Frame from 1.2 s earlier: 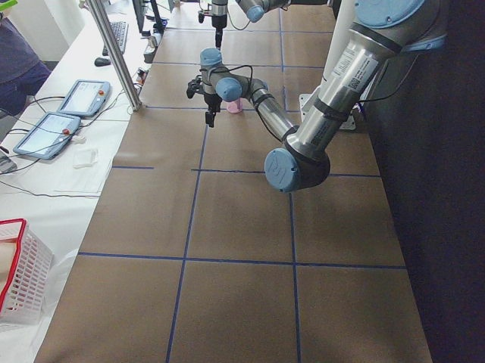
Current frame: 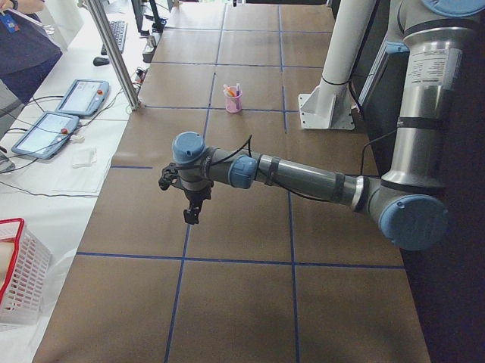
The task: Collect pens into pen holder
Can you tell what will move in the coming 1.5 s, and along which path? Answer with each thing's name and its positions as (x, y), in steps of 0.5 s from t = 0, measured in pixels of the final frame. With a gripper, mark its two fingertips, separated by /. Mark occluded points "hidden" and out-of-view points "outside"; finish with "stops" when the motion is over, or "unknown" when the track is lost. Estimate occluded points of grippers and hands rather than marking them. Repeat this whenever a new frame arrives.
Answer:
robot's left gripper: (198, 221)/(209, 199) (227, 258)/(232, 230) (232, 266)/(237, 238) (232, 265)/(237, 237)
robot's right gripper: (235, 8)/(230, 2) (245, 3)/outside stops

